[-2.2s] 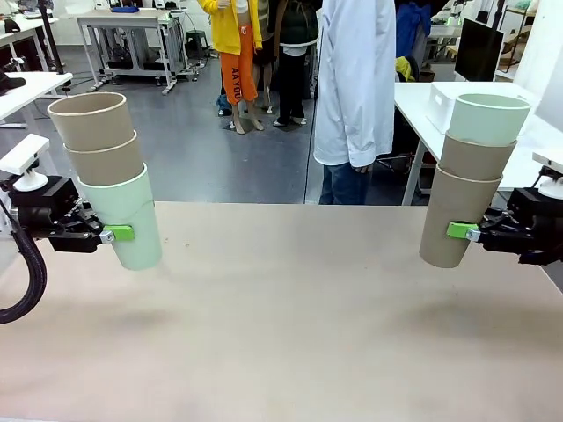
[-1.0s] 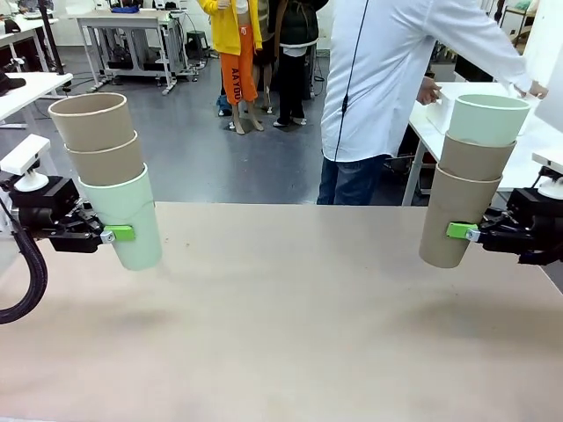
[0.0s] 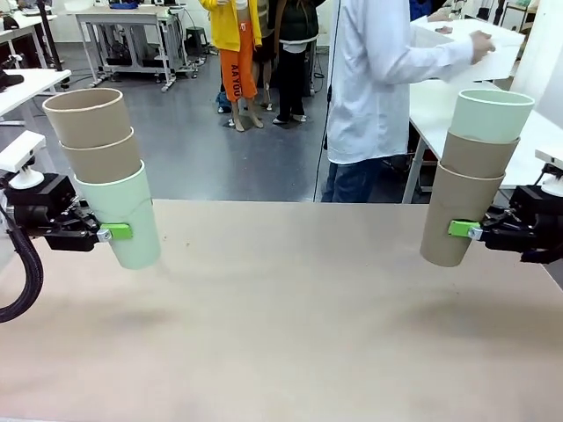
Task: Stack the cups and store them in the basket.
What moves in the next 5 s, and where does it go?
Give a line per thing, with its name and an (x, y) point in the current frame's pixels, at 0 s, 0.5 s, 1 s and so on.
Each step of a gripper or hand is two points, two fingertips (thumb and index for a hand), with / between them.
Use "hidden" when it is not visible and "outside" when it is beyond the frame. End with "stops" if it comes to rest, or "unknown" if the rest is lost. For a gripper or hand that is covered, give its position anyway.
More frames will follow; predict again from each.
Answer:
white plastic basket: (464, 50) (451, 54) (435, 69) (411, 98) (335, 121) (303, 167) (300, 199) (298, 232) (295, 258) (294, 258) (294, 251)
hand on the left: (491, 36)/(494, 48) (470, 36)/(472, 48) (438, 48)/(439, 62) (366, 70)/(370, 87) (250, 83)/(252, 101) (209, 127)/(218, 139) (205, 157)/(215, 167) (201, 187)/(212, 196) (197, 211)/(209, 219) (196, 207)/(207, 214) (209, 175)/(215, 184)
hand on the right: (449, 17)/(449, 30) (445, 25)/(442, 37) (456, 42)/(446, 53) (458, 63)/(437, 76) (411, 84)/(396, 97) (394, 133)/(383, 145) (396, 164)/(385, 175) (397, 194)/(388, 205) (398, 219)/(390, 229) (398, 224)/(388, 233) (398, 242)/(381, 245)

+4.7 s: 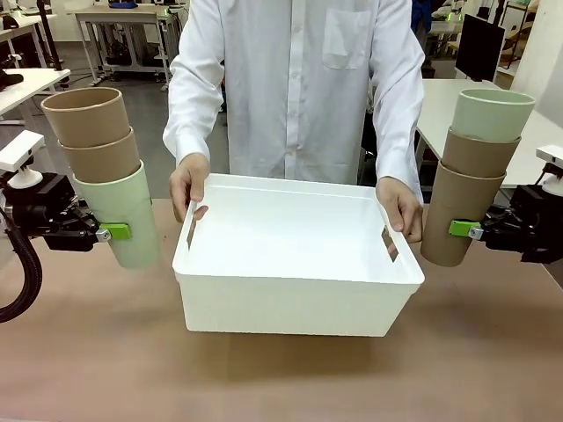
cup stack with green top: (472, 176) (472, 176) (476, 171) (455, 142) (385, 163) (347, 196) (320, 230) (300, 258) (306, 257) (297, 260) (279, 262)
white plastic basket: (295, 258) (293, 246) (291, 248) (288, 245) (289, 244) (289, 245) (289, 246) (289, 247) (286, 246) (282, 247) (277, 251)
hand on the left: (197, 200)/(207, 207) (217, 159)/(221, 169) (220, 161)/(223, 169) (220, 155)/(223, 163) (222, 155)/(225, 163) (222, 158)/(225, 165) (221, 160)/(225, 167) (222, 161)/(225, 167) (218, 160)/(222, 167) (214, 162)/(218, 168) (207, 168)/(212, 174)
hand on the right: (398, 229)/(387, 237) (398, 251)/(377, 251) (398, 258)/(377, 256) (394, 255)/(373, 252) (395, 256)/(374, 252) (396, 259)/(375, 256) (397, 262)/(377, 260) (398, 264)/(379, 263) (396, 262)/(376, 261) (393, 264)/(374, 264) (388, 266)/(369, 263)
robot's right gripper: (432, 207)/(448, 226) (432, 207)/(448, 226) (436, 201)/(452, 220) (435, 175)/(448, 196) (392, 194)/(396, 220) (348, 226)/(345, 256) (328, 260)/(324, 293) (324, 268)/(320, 302) (330, 265)/(326, 299) (325, 271)/(322, 305) (302, 268)/(299, 300)

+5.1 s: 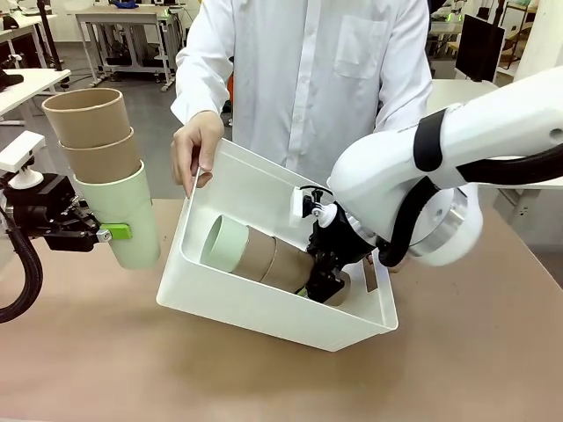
cup stack with brown top: (107, 177) (107, 177) (107, 177) (107, 177) (107, 177) (107, 177) (107, 177) (107, 177) (107, 169) (132, 138) (174, 95)
cup stack with green top: (274, 262) (278, 268) (279, 270) (297, 280) (314, 286) (325, 277) (327, 277) (312, 277) (292, 282) (283, 285) (281, 286)
white plastic basket: (275, 251) (269, 252) (269, 252) (284, 249) (297, 246) (307, 244) (309, 244) (314, 240) (312, 241) (306, 242) (303, 244)
hand on the left: (206, 170)/(211, 176) (200, 171)/(205, 177) (200, 171)/(205, 177) (200, 176)/(207, 183) (200, 183)/(210, 190) (200, 194)/(215, 203) (200, 197)/(216, 208) (201, 214)/(218, 227) (201, 227)/(215, 240) (195, 229)/(209, 242) (187, 229)/(205, 243)
hand on the right: (386, 266)/(368, 263) (381, 266)/(364, 259) (384, 266)/(367, 263) (398, 251)/(382, 251) (412, 234)/(397, 238) (423, 209)/(411, 216) (423, 207)/(411, 214) (419, 183)/(412, 192) (411, 174)/(409, 184) (404, 176)/(404, 186) (401, 178)/(400, 189)
robot's left gripper: (132, 231)/(151, 201) (132, 231)/(151, 201) (132, 231)/(151, 201) (132, 231)/(151, 201) (132, 231)/(151, 201) (132, 231)/(151, 201) (132, 231)/(151, 201) (132, 231)/(151, 201) (132, 231)/(151, 201) (128, 184)/(145, 158) (188, 168)/(198, 142)
robot's right gripper: (299, 269)/(296, 300) (295, 270)/(292, 305) (321, 244)/(317, 278) (399, 192)/(397, 220) (469, 181)/(477, 201) (483, 181)/(494, 206) stops

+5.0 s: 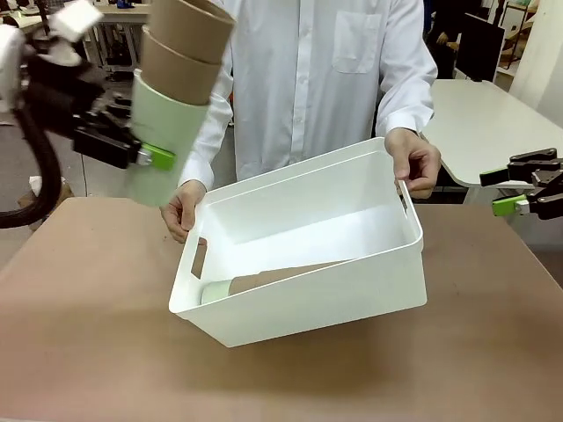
cup stack with brown top: (174, 95) (243, 149) (275, 178) (285, 195) (296, 212) (292, 228) (289, 245) (289, 255) (280, 244) (272, 233) (270, 218)
cup stack with green top: (281, 286) (280, 287) (281, 288) (281, 288) (279, 287) (280, 287) (281, 288) (281, 288) (272, 275) (263, 261) (263, 244)
white plastic basket: (303, 244) (303, 244) (303, 246) (303, 247) (298, 244) (298, 245) (298, 246) (300, 247) (297, 239) (293, 231) (294, 217)
hand on the left: (187, 229)/(205, 243) (186, 229)/(204, 244) (186, 230)/(204, 244) (188, 231)/(207, 246) (187, 229)/(202, 243) (189, 231)/(203, 244) (191, 232)/(204, 245) (191, 232)/(208, 245) (188, 206)/(202, 223) (184, 181)/(196, 200) (187, 162)/(198, 182)
hand on the right: (401, 178)/(400, 189) (401, 179)/(400, 191) (400, 183)/(398, 193) (399, 184)/(398, 194) (395, 183)/(393, 193) (395, 186)/(393, 195) (394, 189)/(393, 197) (396, 188)/(394, 197) (401, 190)/(395, 200) (405, 192)/(396, 202) (406, 180)/(396, 192)
robot's left gripper: (188, 168)/(198, 142) (232, 201)/(234, 176) (261, 219)/(261, 194) (273, 235)/(271, 210) (284, 250)/(280, 225) (286, 255)/(281, 226) (287, 253)/(282, 224) (270, 235)/(270, 207) (165, 159)/(180, 137) (45, 146)/(74, 122) (38, 156)/(68, 130)

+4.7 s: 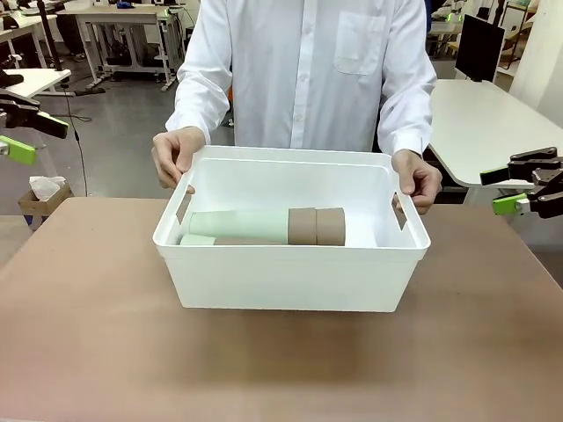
cup stack with brown top: (268, 229) (271, 211) (274, 194) (272, 172) (269, 149) (284, 143) (350, 124) (409, 103) (456, 88) (474, 98) (487, 114)
cup stack with green top: (259, 256) (265, 236) (270, 217) (270, 192) (268, 166) (287, 160) (364, 136) (426, 109) (472, 89) (490, 99) (502, 116)
white plastic basket: (292, 228) (295, 210) (298, 193) (294, 170) (289, 146) (303, 139) (365, 118) (417, 94) (459, 77) (476, 88) (488, 104)
hand on the left: (183, 171)/(194, 191) (190, 156)/(200, 176) (197, 142)/(207, 161) (204, 124)/(212, 142) (210, 105)/(217, 121) (217, 104)/(225, 120) (293, 93)/(301, 108) (380, 73)/(388, 86) (454, 59)/(462, 70) (489, 76)/(495, 88) (508, 98)/(513, 108)
hand on the right: (407, 193)/(397, 203) (405, 172)/(396, 184) (403, 152)/(394, 165) (388, 132)/(382, 146) (371, 113)/(366, 128) (371, 95)/(366, 112) (409, 71)/(403, 87) (431, 52)/(427, 66) (444, 40)/(443, 52) (454, 53)/(448, 64) (470, 70)/(463, 79)

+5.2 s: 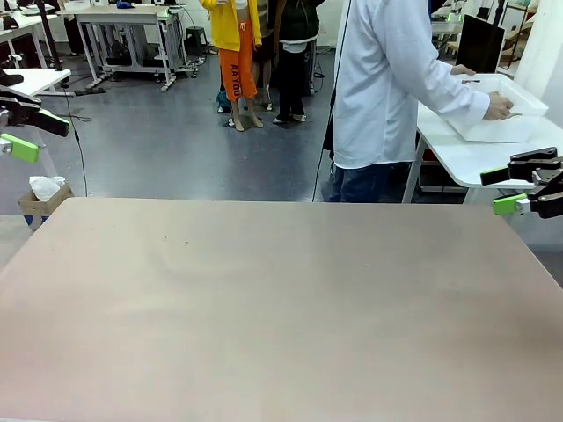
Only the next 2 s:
hand on the left: (513, 105)/(515, 114) (512, 109)/(515, 115) (420, 154)/(417, 160) (381, 169)/(374, 175) (376, 166)/(370, 171)

